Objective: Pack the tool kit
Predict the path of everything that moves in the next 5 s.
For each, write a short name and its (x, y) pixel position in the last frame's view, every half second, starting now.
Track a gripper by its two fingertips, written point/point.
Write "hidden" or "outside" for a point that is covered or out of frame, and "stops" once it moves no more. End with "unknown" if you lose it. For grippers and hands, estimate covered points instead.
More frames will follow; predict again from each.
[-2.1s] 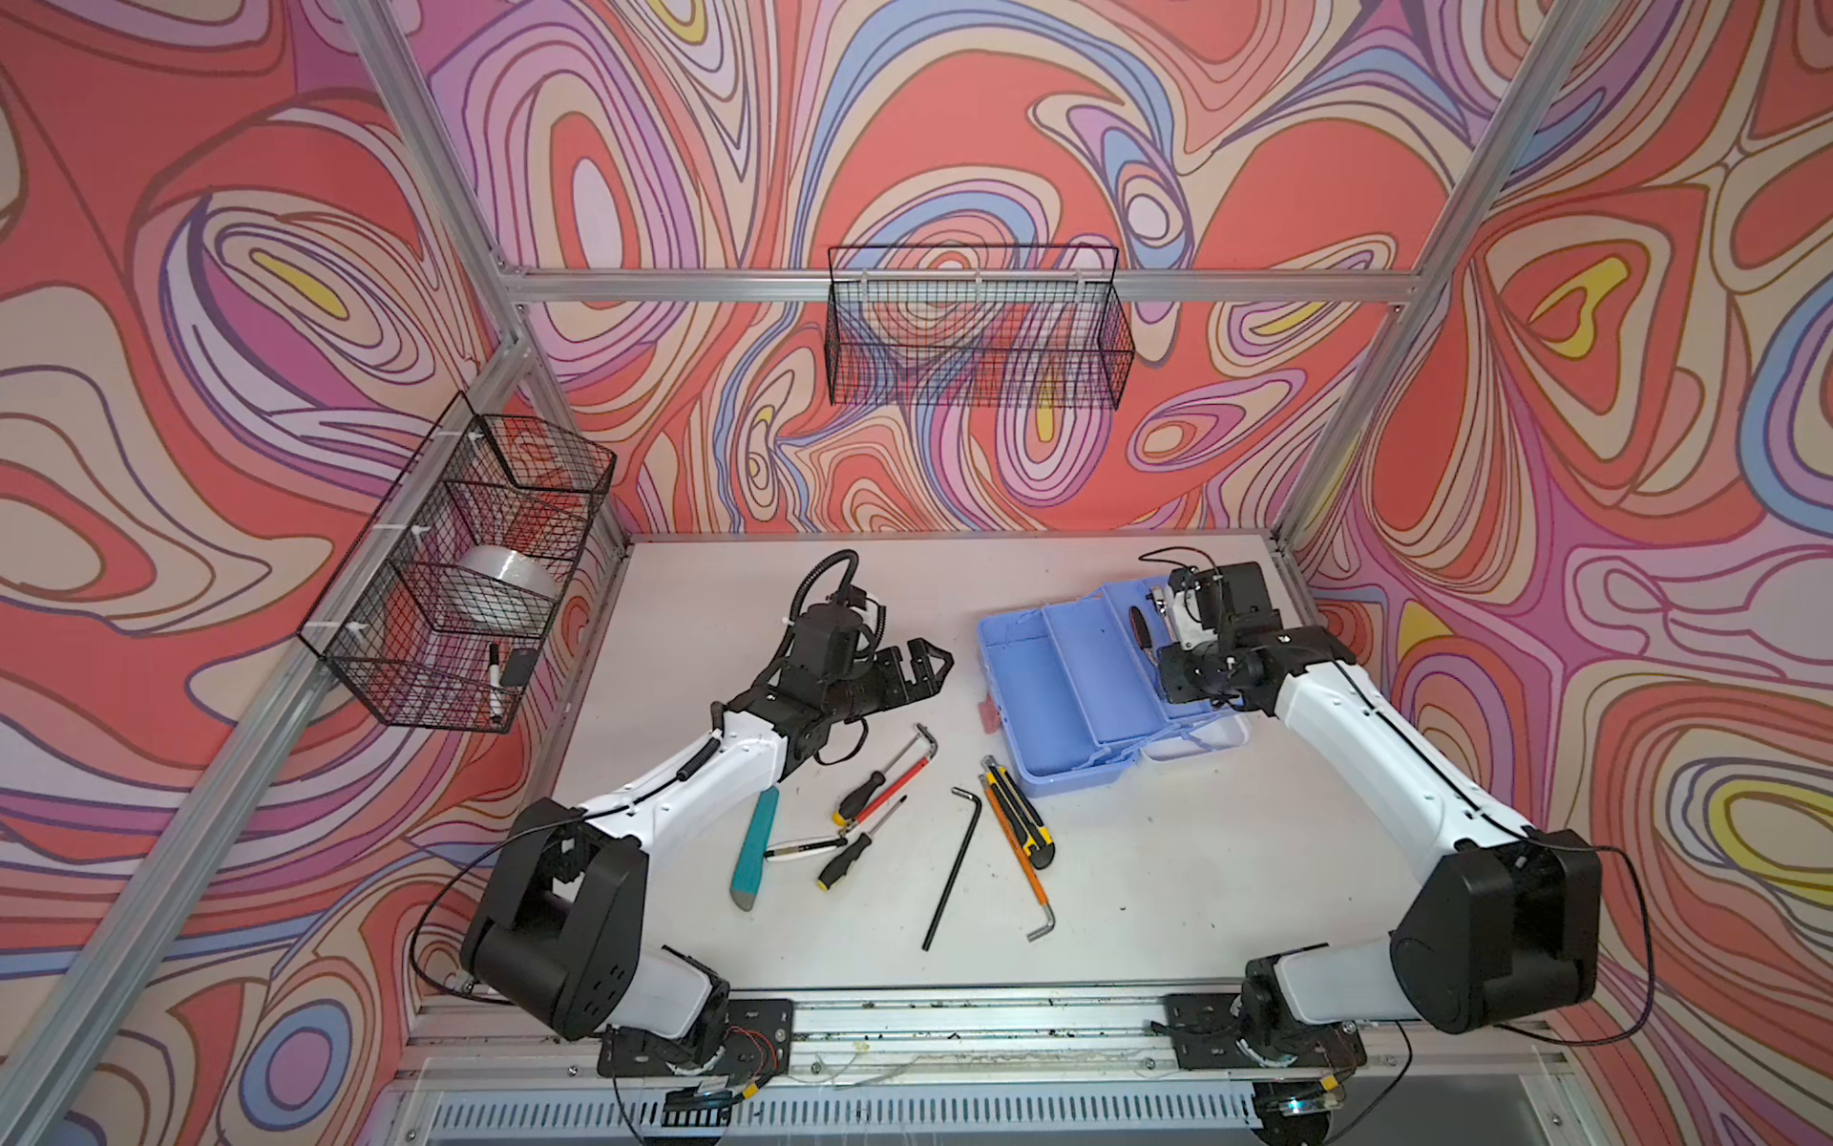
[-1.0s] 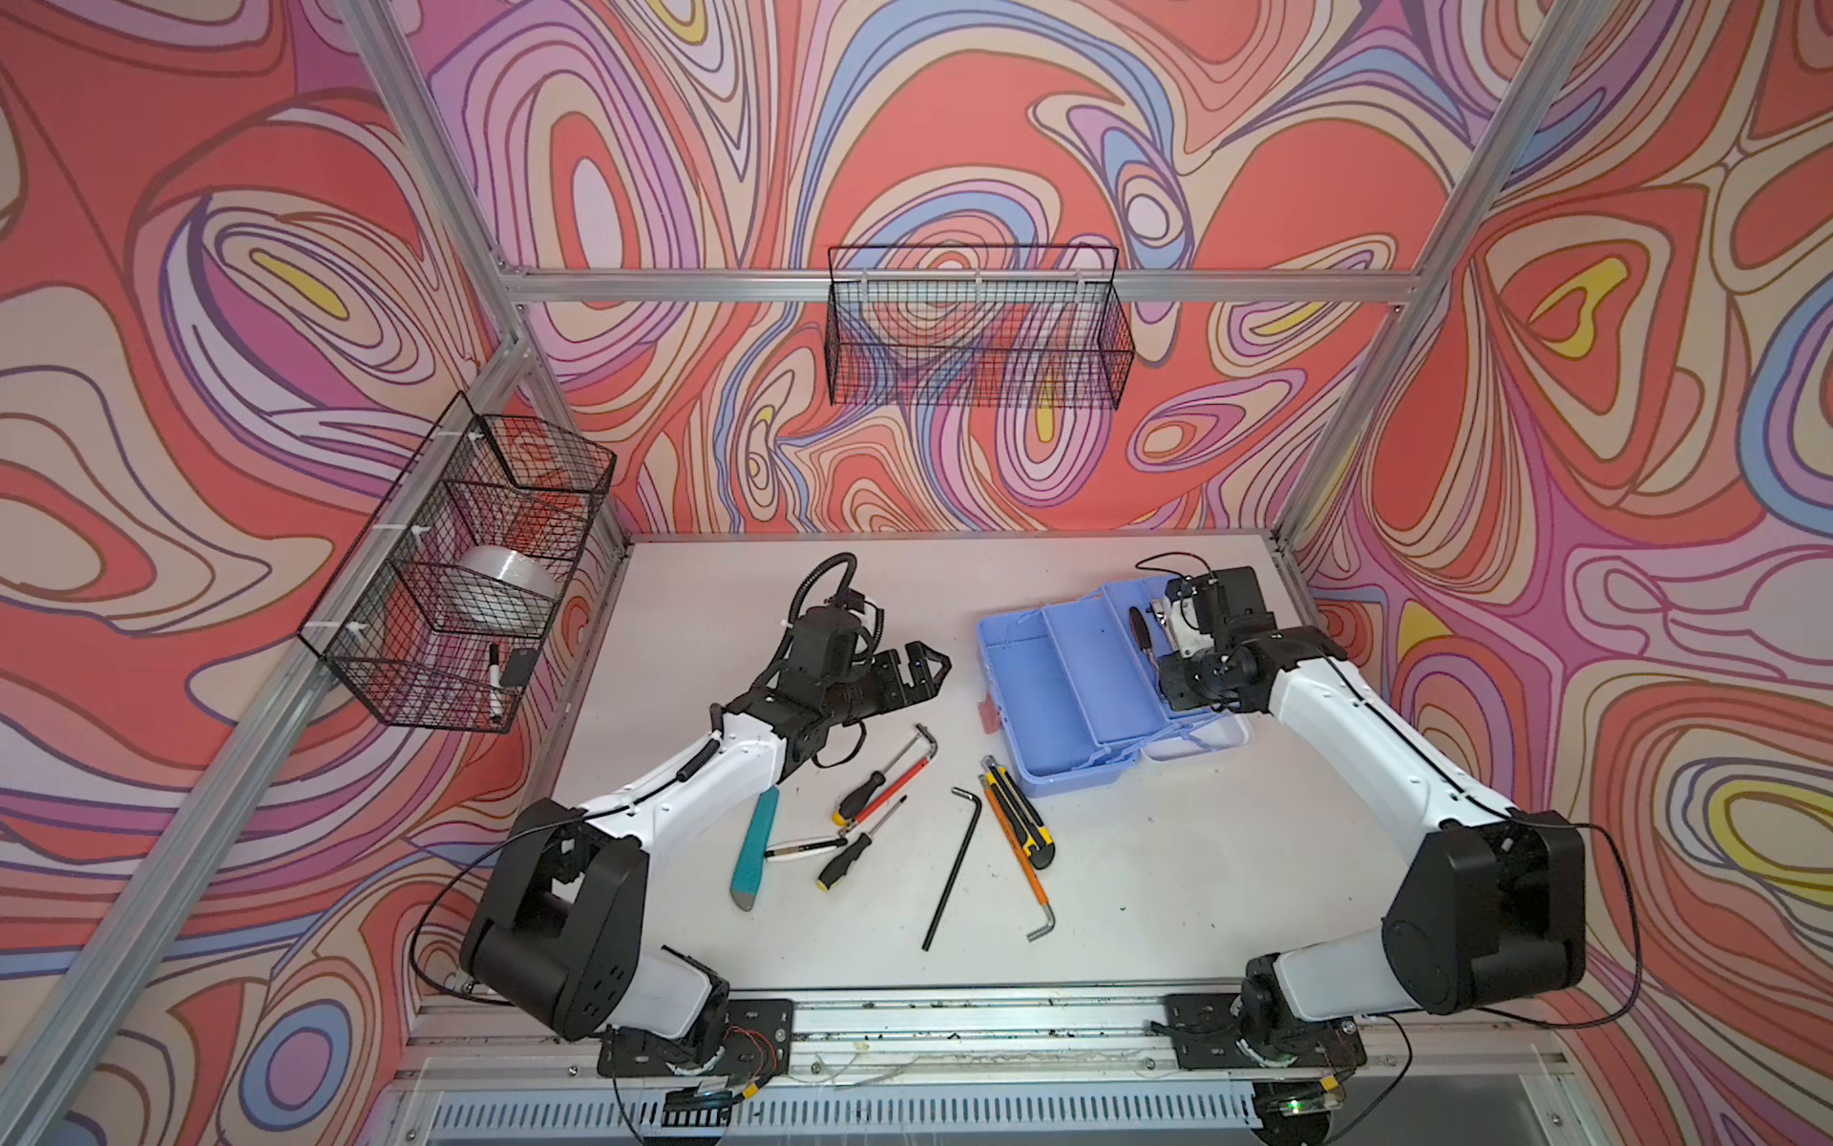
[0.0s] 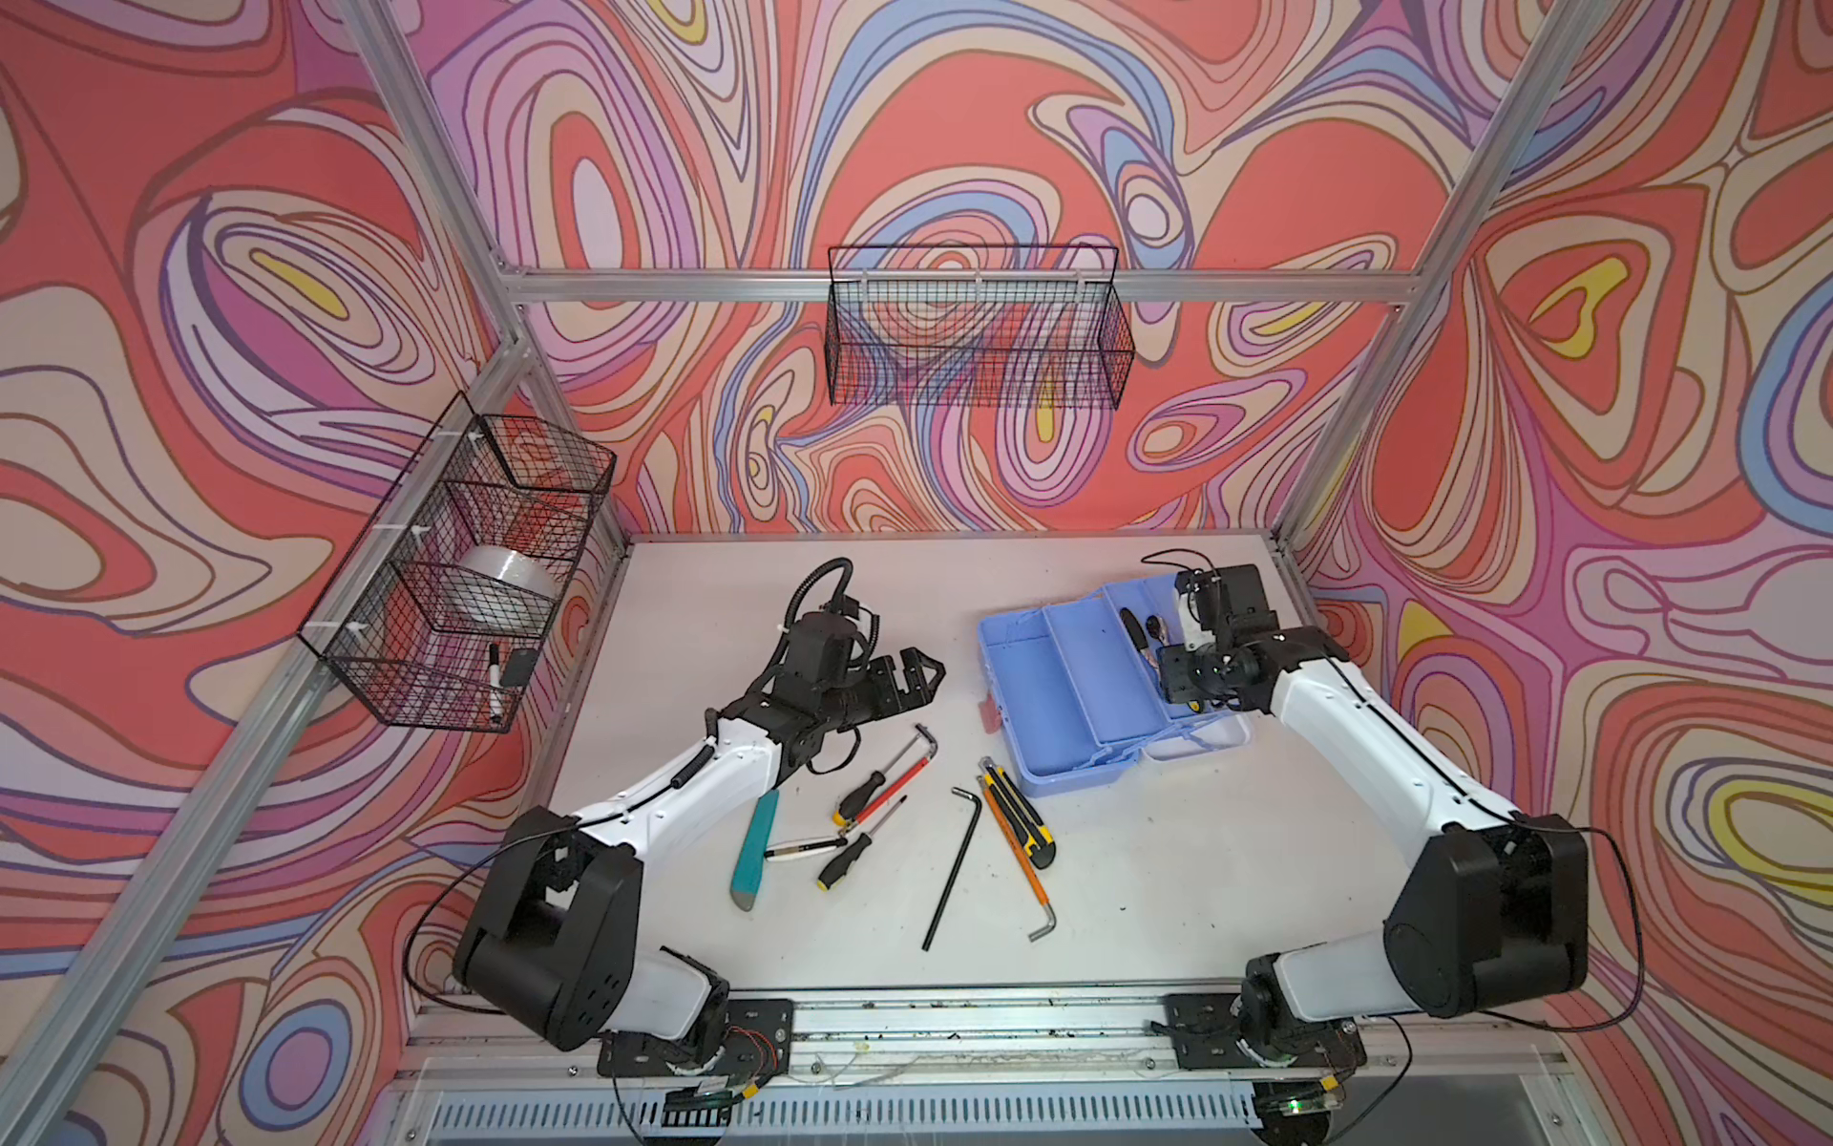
robot's left gripper: (886, 690)/(941, 671) (869, 707)/(927, 689) (857, 718)/(917, 701) (833, 749)/(897, 732) (816, 772)/(881, 755) (814, 817)/(874, 810) (822, 848)/(873, 846) (826, 863)/(869, 863) (841, 864)/(870, 864) (871, 856)/(889, 856) (890, 853)/(896, 853)
robot's right gripper: (1166, 675)/(1212, 668) (1168, 662)/(1235, 661) (1125, 671)/(1189, 669) (1041, 700)/(1091, 689) (998, 752)/(1039, 745) (998, 781)/(1039, 776) (1002, 788)/(1043, 783) (1002, 786)/(1045, 781) (1003, 785)/(1047, 779) stops

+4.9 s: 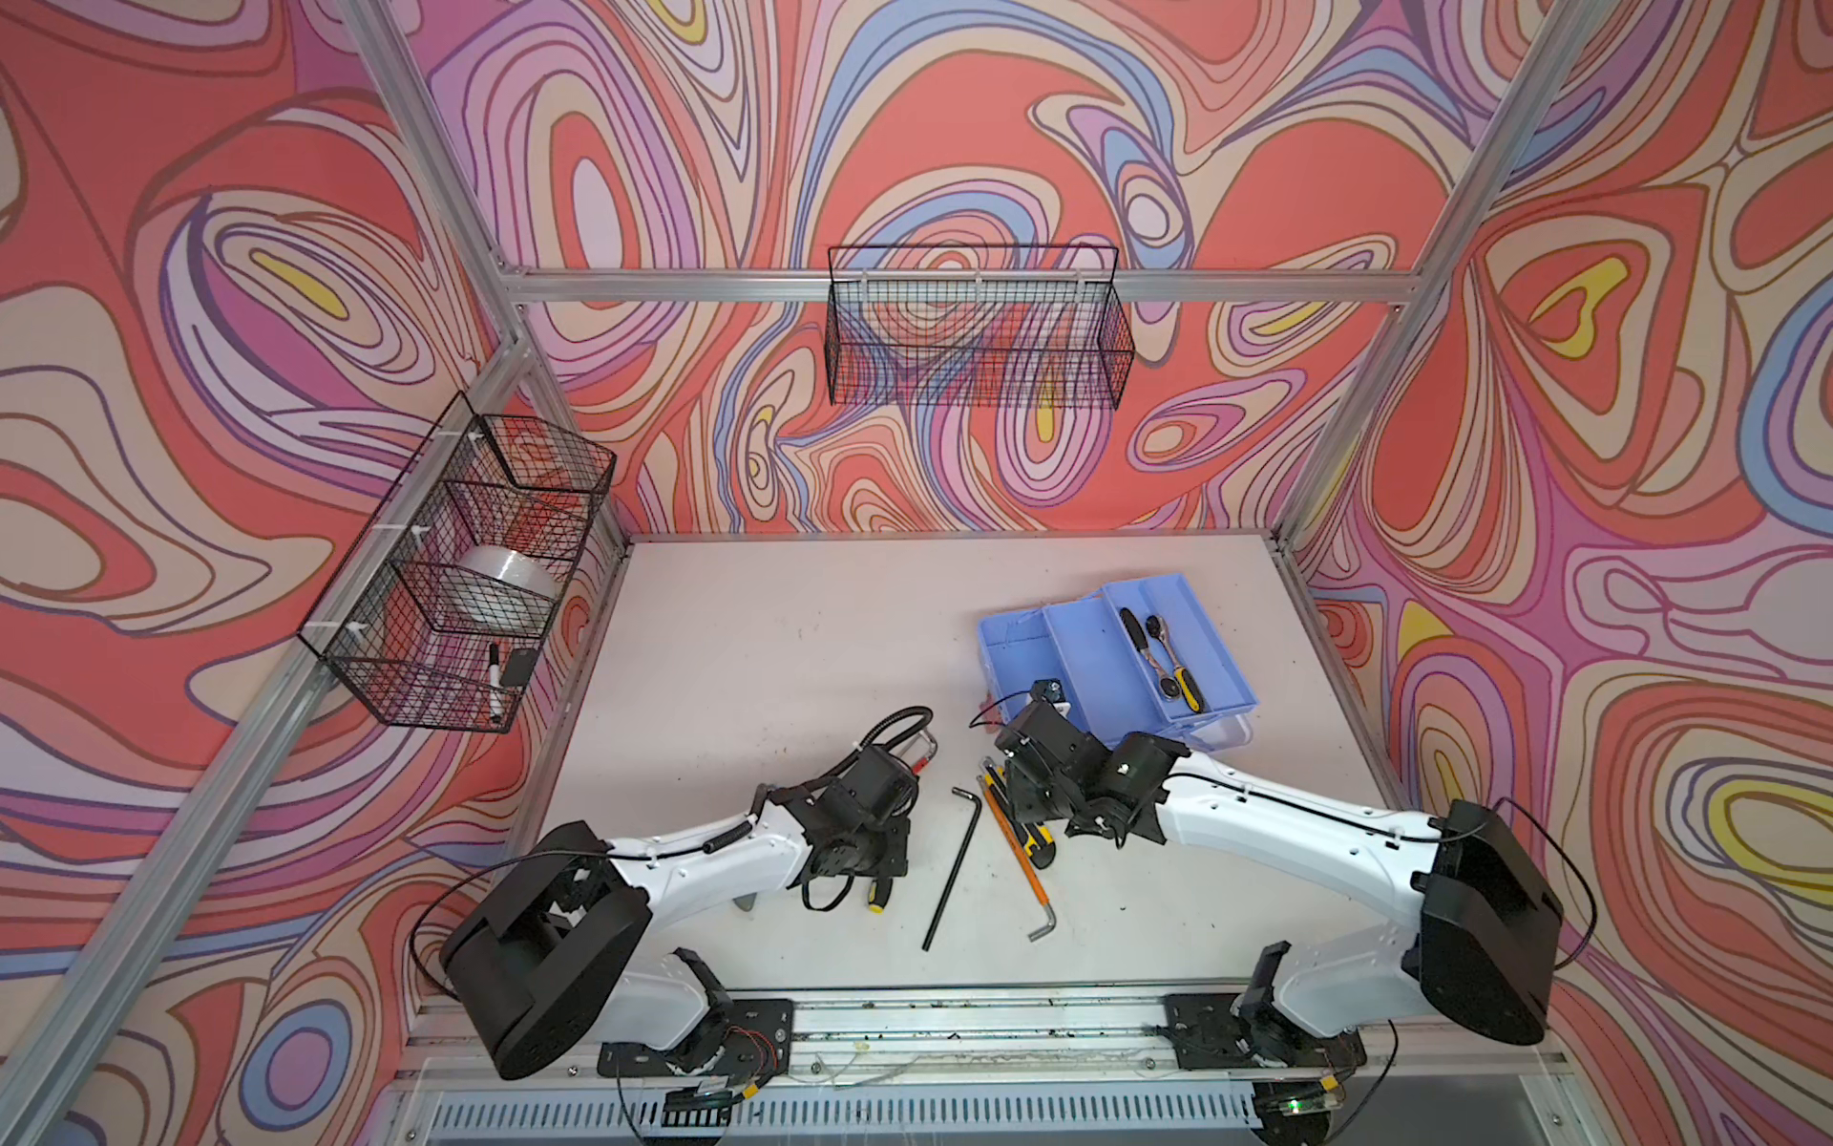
black and yellow screwdriver: (888, 857) (898, 857) (936, 802) (975, 757) (1008, 730) (1038, 711) (1067, 693) (1124, 668) (1181, 645) (1195, 647) (1197, 647)
robot's left gripper: (888, 853)/(898, 853) (895, 854)/(902, 855) (934, 800)/(940, 799) (980, 737)/(985, 736) (996, 728)/(1002, 726) (1010, 732)/(1016, 730) (951, 738)/(1009, 727) (841, 744)/(910, 732) (803, 762)/(874, 753) stops
robot's right gripper: (1012, 783)/(1058, 778) (1013, 783)/(1060, 778) (986, 780)/(1032, 774) (969, 778)/(1007, 772) (982, 768)/(1010, 765) (999, 765)/(1010, 764) (1046, 729)/(1059, 728) (1152, 657)/(1167, 655) (1194, 664)/(1209, 661) stops

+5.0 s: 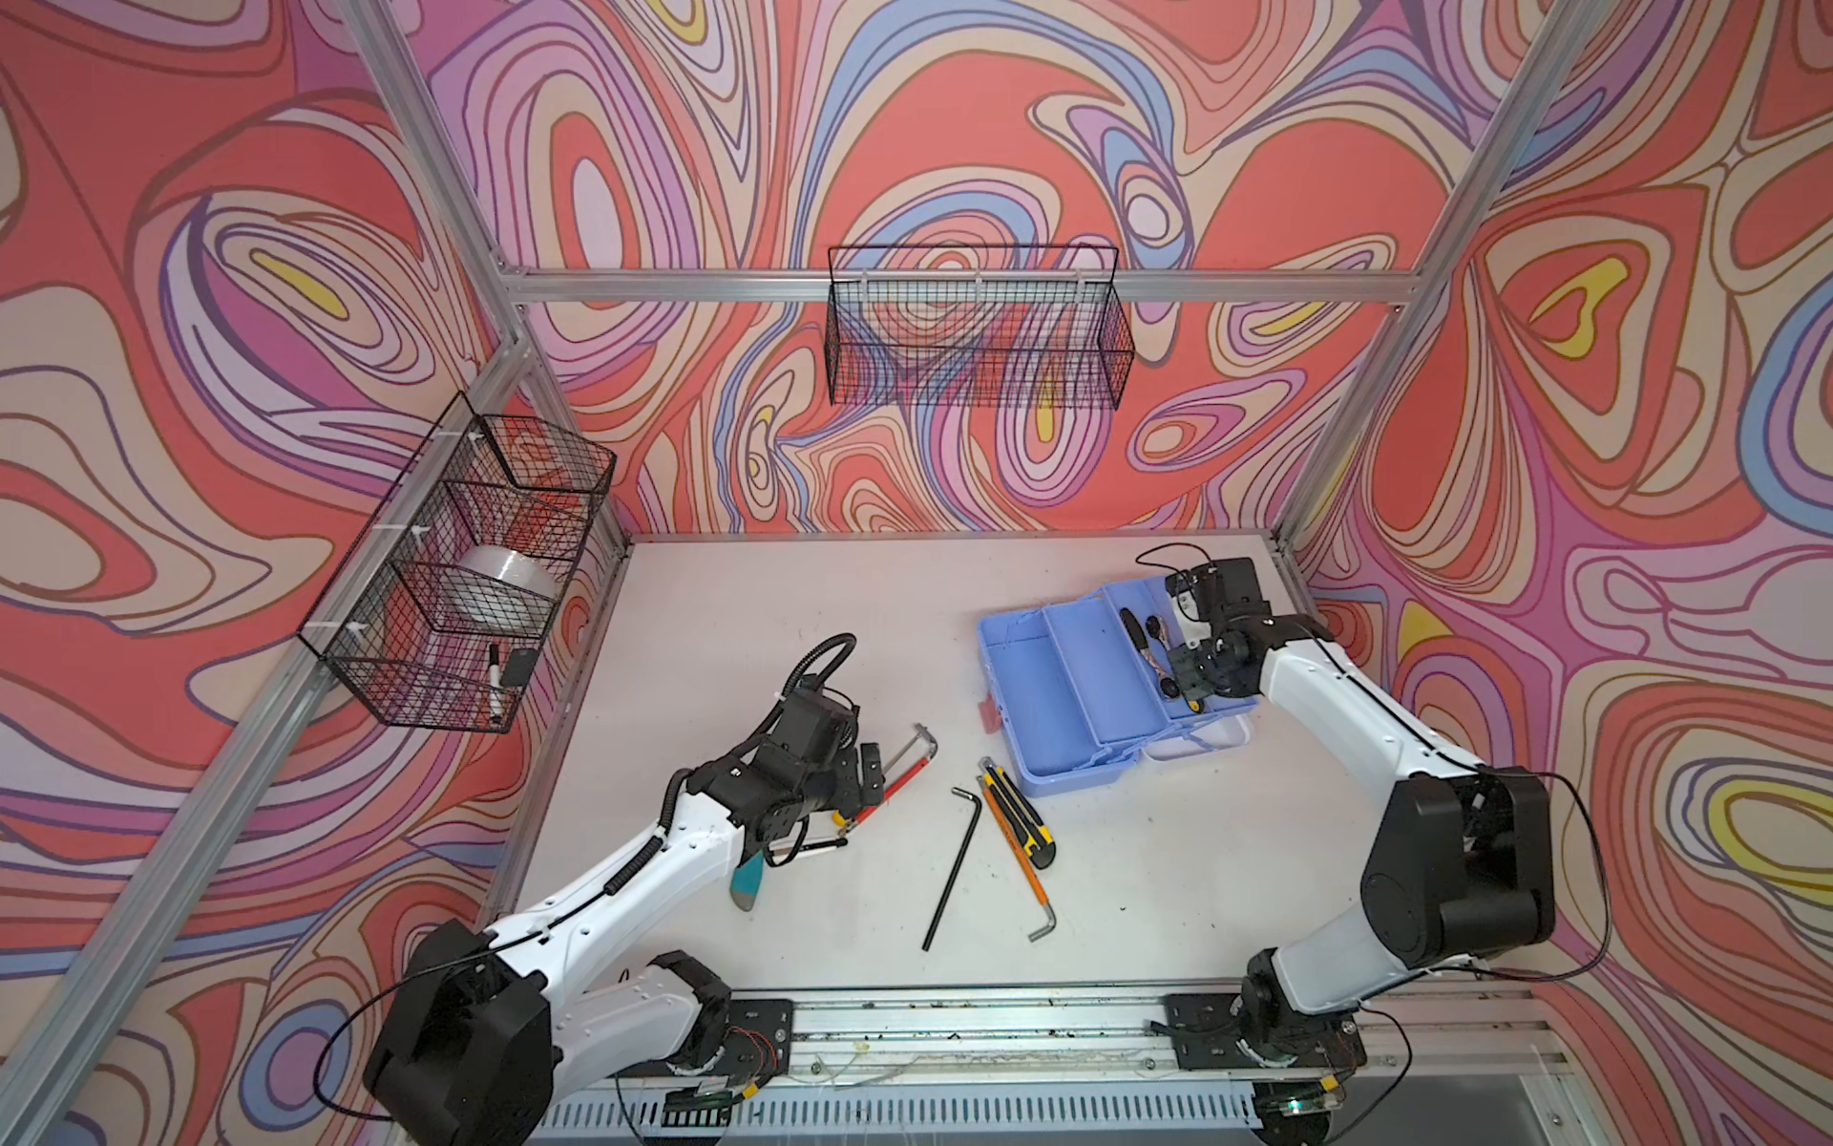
black and yellow screwdriver: (871, 785) (871, 785) (871, 785) (871, 785) (870, 784) (869, 779) (880, 760) (908, 721) (957, 715) (996, 719) (1011, 714)
robot's left gripper: (804, 773)/(876, 766) (805, 776)/(876, 771) (831, 764)/(880, 765) (846, 779)/(879, 782) (851, 790)/(874, 792) (859, 786)/(874, 788) (864, 781)/(878, 782) (898, 735)/(912, 732) (954, 730)/(966, 728) (991, 730)/(1003, 729) (999, 726)/(1011, 725)
robot's right gripper: (1196, 670)/(1210, 664) (1193, 670)/(1216, 662) (1193, 662)/(1222, 654) (1198, 653)/(1229, 646) (1200, 652)/(1231, 646) (1202, 648)/(1235, 643) (1190, 644)/(1228, 643) (1123, 677)/(1157, 685) (1030, 687)/(1057, 694) (994, 681)/(1011, 686) (991, 669)/(992, 669)

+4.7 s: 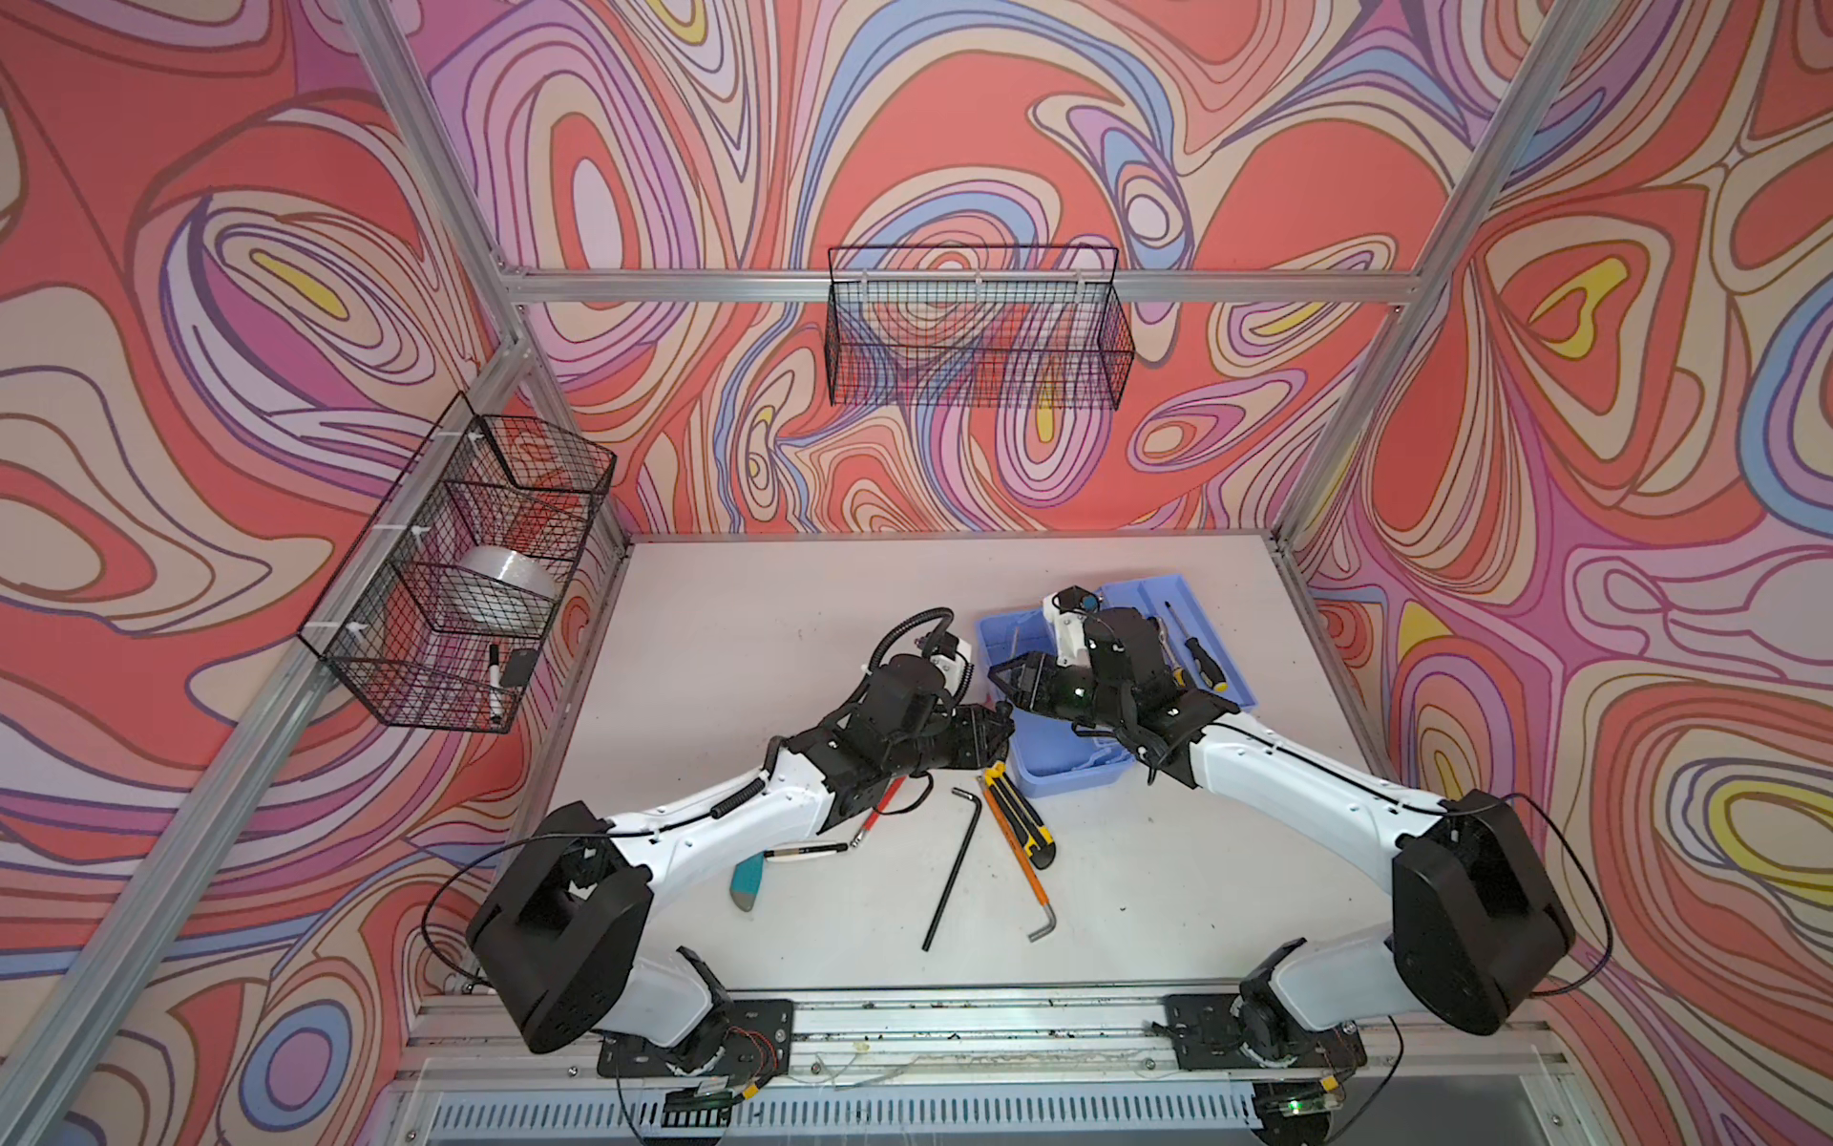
black and yellow screwdriver: (1005, 716) (1015, 713) (1045, 702) (1160, 656) (1183, 647) stops
robot's left gripper: (998, 728)/(1010, 727) (1002, 724)/(1014, 724) (967, 711)/(1021, 710) (909, 716)/(970, 709) (898, 720)/(960, 714) (894, 730)/(955, 724) (892, 731)/(954, 725) (892, 731)/(954, 725) (895, 734)/(956, 728) (895, 739)/(956, 732) (885, 748)/(950, 740)
robot's right gripper: (990, 672)/(1004, 676) (992, 668)/(992, 668) (1026, 649)/(1026, 649) (1156, 592)/(1156, 592) (1180, 609)/(1180, 609) (1178, 611)/(1178, 611) (1171, 615)/(1171, 615) (1169, 621)/(1171, 621) (1168, 622)/(1190, 615) (1169, 619)/(1217, 613) (1160, 644)/(1224, 645)

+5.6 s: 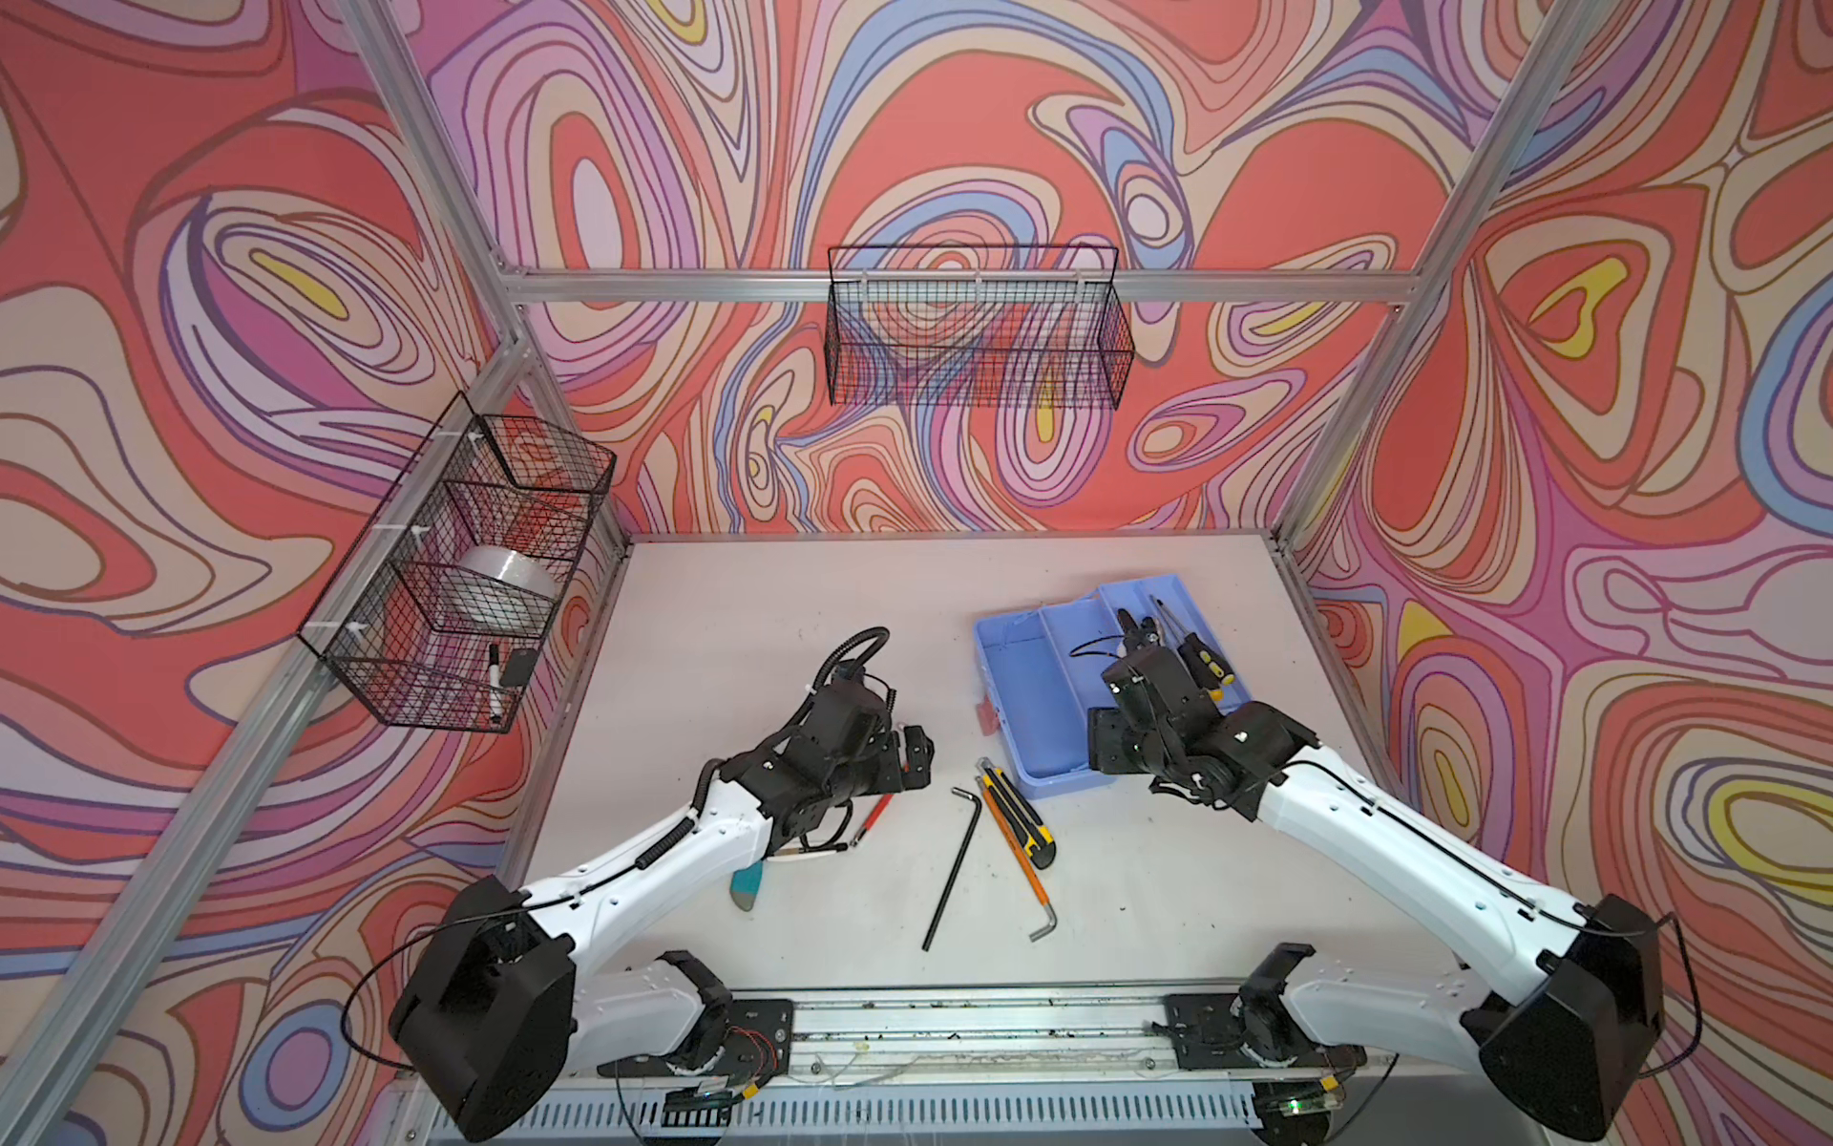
robot's left gripper: (862, 757)/(929, 748) (841, 775)/(910, 766) (829, 789)/(899, 781) (824, 794)/(894, 786) stops
robot's right gripper: (1090, 731)/(1143, 731) (1027, 788)/(1077, 781) (1030, 844)/(1074, 834) (1014, 856)/(1057, 848) (983, 844)/(1014, 838) (949, 833)/(986, 825) (959, 825)/(1008, 818) (956, 809)/(1003, 804) (970, 805)/(1002, 800) stops

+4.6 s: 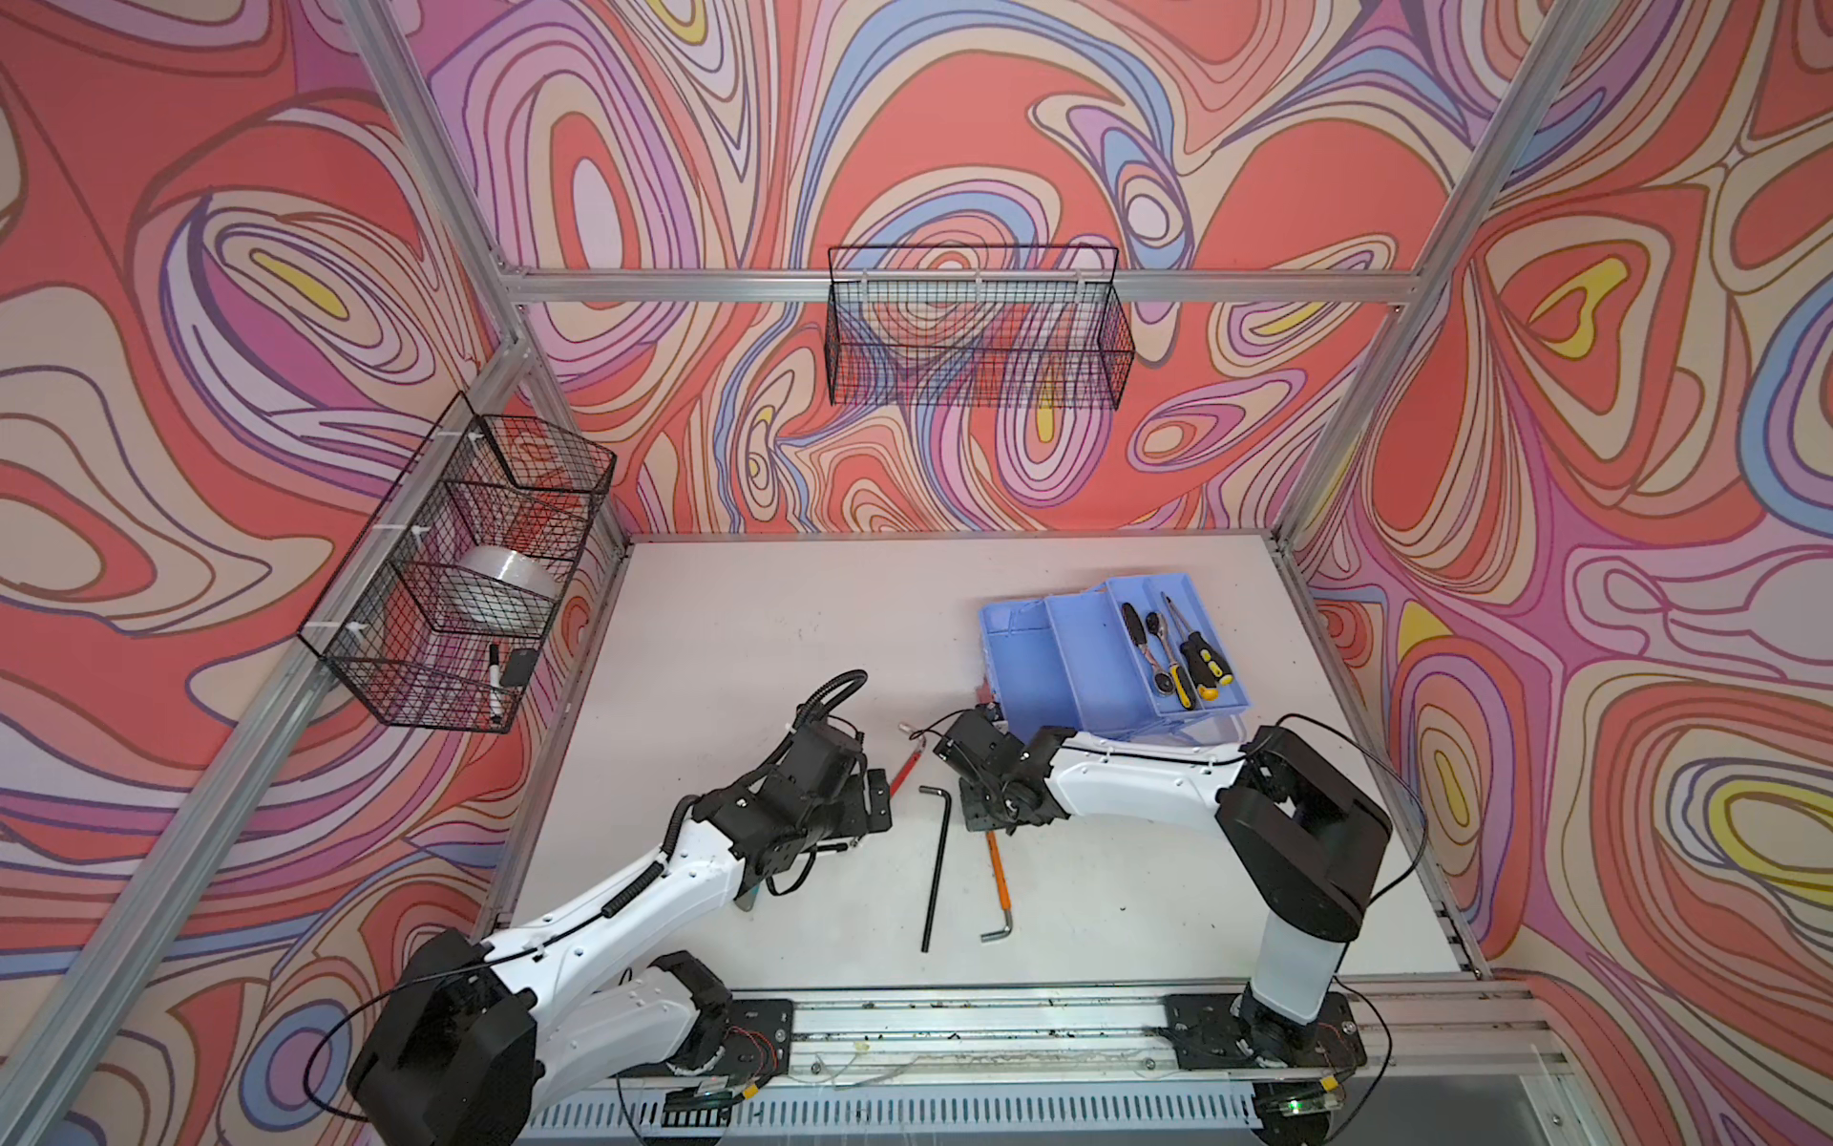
robot's right gripper: (981, 806)/(1003, 803) (977, 806)/(1000, 801) (978, 796)/(979, 795) (974, 802)/(985, 799) (978, 812)/(987, 809) (974, 767)/(984, 765) (1055, 702)/(1064, 700) (1110, 691)/(1119, 689) (1116, 696)/(1125, 693) (1108, 690)/(1132, 682) (1088, 671)/(1113, 663)

